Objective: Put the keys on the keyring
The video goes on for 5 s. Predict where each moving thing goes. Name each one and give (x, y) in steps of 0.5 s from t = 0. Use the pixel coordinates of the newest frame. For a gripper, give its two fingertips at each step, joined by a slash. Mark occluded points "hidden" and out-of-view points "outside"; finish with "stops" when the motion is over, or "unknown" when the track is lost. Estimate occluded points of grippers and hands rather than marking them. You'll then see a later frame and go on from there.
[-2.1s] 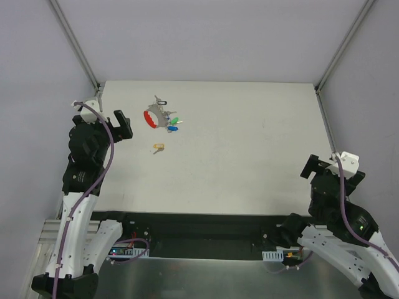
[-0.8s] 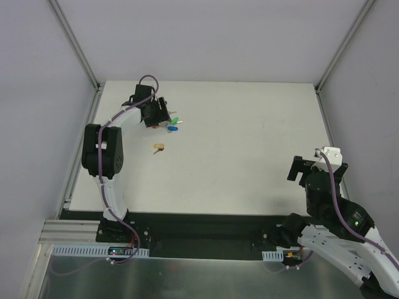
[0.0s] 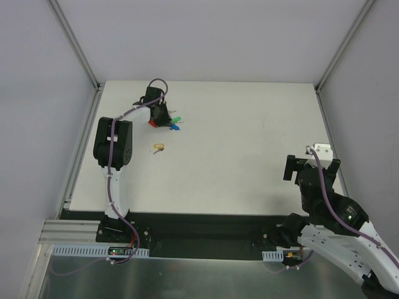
red-handled metal keyring holder: (161, 116) (187, 133) (215, 160) (219, 169) (214, 168) stops
key with yellow tag: (159, 148) hidden (159, 148) hidden hidden hidden (159, 148) (159, 148) (159, 148) (170, 150) (182, 153)
robot's left gripper: (171, 124)/(173, 123) (195, 135)/(196, 135) (219, 190)/(220, 191) (190, 170)/(195, 172) (171, 153)/(188, 159) (153, 160)/(170, 161) (155, 148)/(162, 147) (159, 140)/(165, 139) (161, 143)/(164, 143) (165, 144)/(166, 144) (183, 144)/(183, 144)
robot's right gripper: (292, 161)/(320, 164) (292, 161)/(319, 163) (290, 162)/(318, 163) (285, 163)/(312, 163) (260, 166)/(284, 162) (239, 173)/(259, 168) (231, 170)/(243, 166) (230, 170)/(242, 165) stops

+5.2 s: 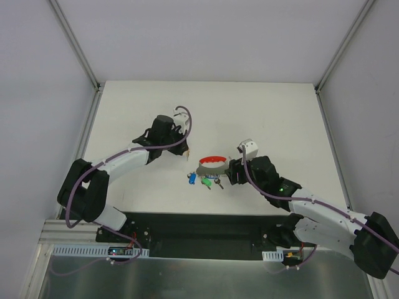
key with yellow tag: (187, 154) (196, 154) (202, 154) (207, 154) (209, 156) (208, 158) hidden hidden (268, 169) stops
robot's left gripper: (189, 147)/(189, 147) (198, 148)/(198, 148) (202, 149)/(202, 149) (207, 149)/(207, 150) (209, 151)/(209, 151) (209, 151)/(209, 152) (198, 144)/(206, 156) (162, 149)/(182, 158) (156, 152)/(177, 159) stops
robot's right gripper: (226, 170)/(237, 165) (214, 165)/(224, 160) (211, 159)/(216, 155) (209, 158)/(212, 155) (208, 156)/(210, 154) (209, 156)/(209, 156) (221, 154)/(221, 154) (264, 167)/(264, 167) (261, 168)/(266, 166) (266, 163)/(270, 163) (263, 166)/(267, 166)

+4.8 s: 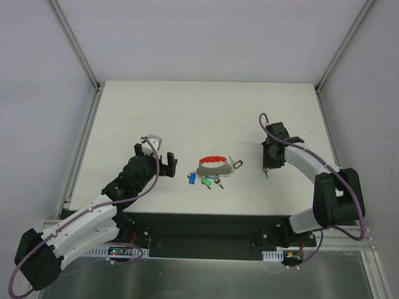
robot's right gripper: (265, 167)/(269, 167) (264, 166)/(268, 166) (265, 169)/(267, 169) (266, 169)/(267, 169) (267, 167)/(267, 167) (275, 168)/(275, 168) (270, 165)/(270, 165) (266, 163)/(267, 162) (255, 156)/(268, 150) (227, 166)/(237, 162) (223, 169)/(228, 168)

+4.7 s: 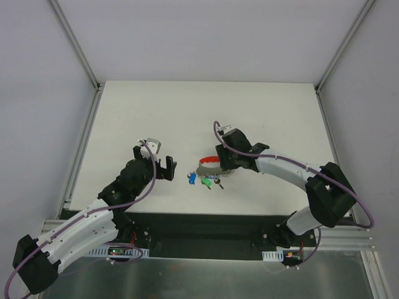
red-handled metal keyring holder: (214, 168) (214, 168) (212, 168) (204, 169) (201, 170) (203, 171) (206, 173) (209, 177) (202, 176) stops
robot's left gripper: (155, 154)/(176, 161) (155, 154)/(176, 162) (155, 154)/(176, 162) (156, 154)/(177, 162) (155, 154)/(176, 161) (158, 154)/(178, 163) (178, 152)/(193, 170) (201, 158)/(205, 174) (198, 161)/(203, 176) (196, 162)/(202, 176) (203, 164)/(208, 176)
robot's right gripper: (222, 166)/(230, 162) (225, 173)/(230, 172) (226, 175)/(229, 174) (222, 175)/(222, 175) (216, 176)/(216, 176) (216, 173)/(216, 173) (213, 166)/(213, 166) (211, 174)/(211, 174) (212, 172)/(212, 172) (216, 178)/(218, 177) (228, 164)/(236, 161)

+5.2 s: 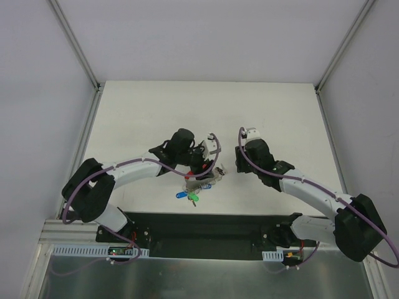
red-handled metal keyring holder: (202, 178) (202, 178) (201, 176) (199, 175) (198, 176) (196, 176) (196, 176) (196, 175) (196, 175) (197, 172) (209, 159)
robot's left gripper: (212, 163)/(216, 175) (212, 172)/(215, 183) (202, 169)/(211, 177) (190, 176)/(202, 180) (189, 166)/(202, 173) (183, 162)/(196, 170) (182, 162)/(195, 171) (183, 163)/(196, 172) (184, 163)/(196, 173) (184, 159)/(196, 169) (187, 151)/(196, 165)
robot's right gripper: (237, 162)/(246, 160) (237, 159)/(246, 158) (230, 161)/(238, 160) (219, 171)/(226, 168) (210, 173)/(216, 169) (207, 171)/(210, 168) (207, 176)/(209, 173) (206, 176)/(208, 173) (207, 174)/(207, 174) (206, 169)/(206, 169) (210, 154)/(210, 153)

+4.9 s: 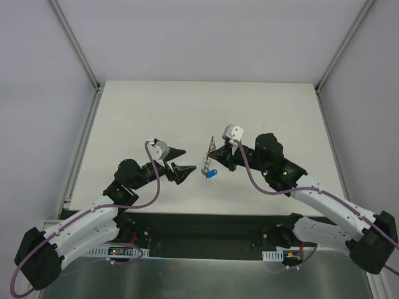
red-handled metal keyring holder: (209, 158) (210, 165) (206, 168) (205, 166) (204, 167) (198, 169) (191, 174) stops
robot's left gripper: (186, 150)/(196, 165) (198, 152)/(201, 167) (201, 158)/(202, 165) (204, 160)/(205, 162) (203, 159)/(203, 160) (195, 165)/(195, 166) (197, 164)/(198, 164) stops
robot's right gripper: (209, 154)/(209, 154) (210, 155)/(210, 155) (206, 158)/(206, 158) (205, 160)/(205, 160) (206, 161)/(207, 159) (213, 160)/(223, 153) (218, 162)/(230, 156) (227, 158)/(244, 151) (251, 160)/(267, 159) (266, 166)/(271, 166) (265, 161)/(268, 160)

